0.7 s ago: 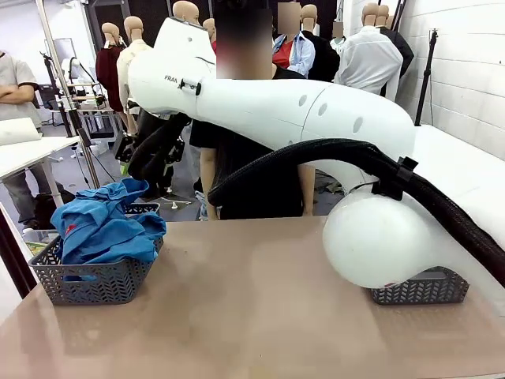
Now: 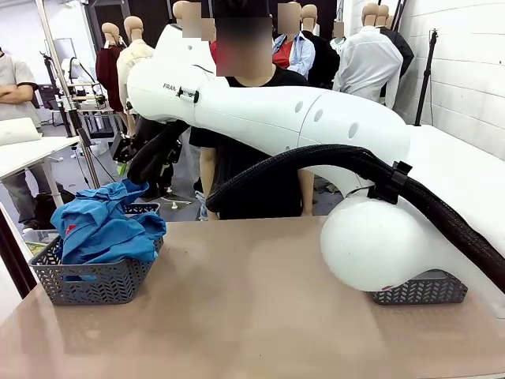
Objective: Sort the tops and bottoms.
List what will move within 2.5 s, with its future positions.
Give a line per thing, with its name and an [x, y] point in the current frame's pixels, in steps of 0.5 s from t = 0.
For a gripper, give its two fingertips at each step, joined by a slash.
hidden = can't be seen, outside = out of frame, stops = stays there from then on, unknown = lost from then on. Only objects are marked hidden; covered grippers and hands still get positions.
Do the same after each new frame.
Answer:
robot's left gripper: outside outside [77, 151]/[50, 129] [90, 165]/[65, 143] [93, 167]/[68, 146] [162, 199]/[141, 180]
robot's right gripper: [158, 173]/[123, 172] [197, 144]/[164, 148] [277, 141]/[240, 149] [281, 155]/[241, 155] [289, 150]/[250, 153] [356, 155]/[317, 158]

